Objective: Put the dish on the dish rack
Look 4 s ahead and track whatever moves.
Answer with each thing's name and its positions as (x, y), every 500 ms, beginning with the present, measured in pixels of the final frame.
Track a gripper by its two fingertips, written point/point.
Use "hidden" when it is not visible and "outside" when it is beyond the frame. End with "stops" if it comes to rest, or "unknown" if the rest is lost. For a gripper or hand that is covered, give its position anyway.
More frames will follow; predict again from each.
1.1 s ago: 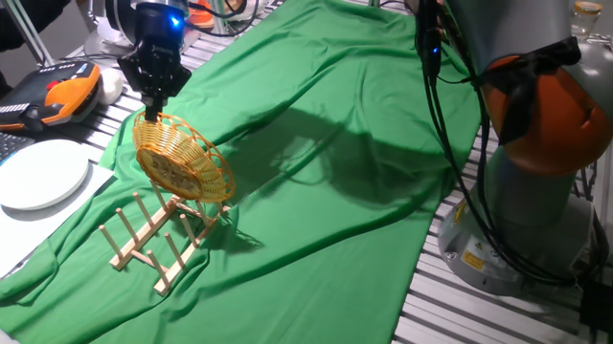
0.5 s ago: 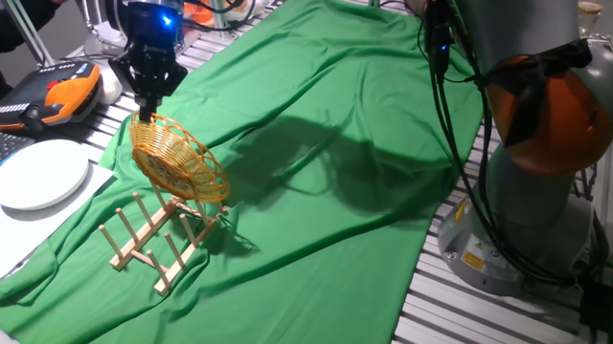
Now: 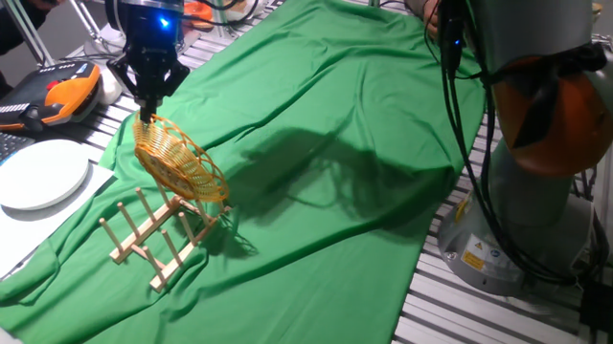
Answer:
orange wicker basket: (180, 160) (181, 160) (183, 158) (186, 156) (189, 155) (197, 159) (204, 162) stops
gripper: (147, 119)/(149, 119) (147, 119)/(149, 119) (149, 118)/(150, 118) (160, 108)/(161, 108) (164, 111)/(166, 111) (162, 111)/(174, 110) (159, 103)/(176, 101) (156, 93)/(161, 93) (160, 81)/(160, 81)

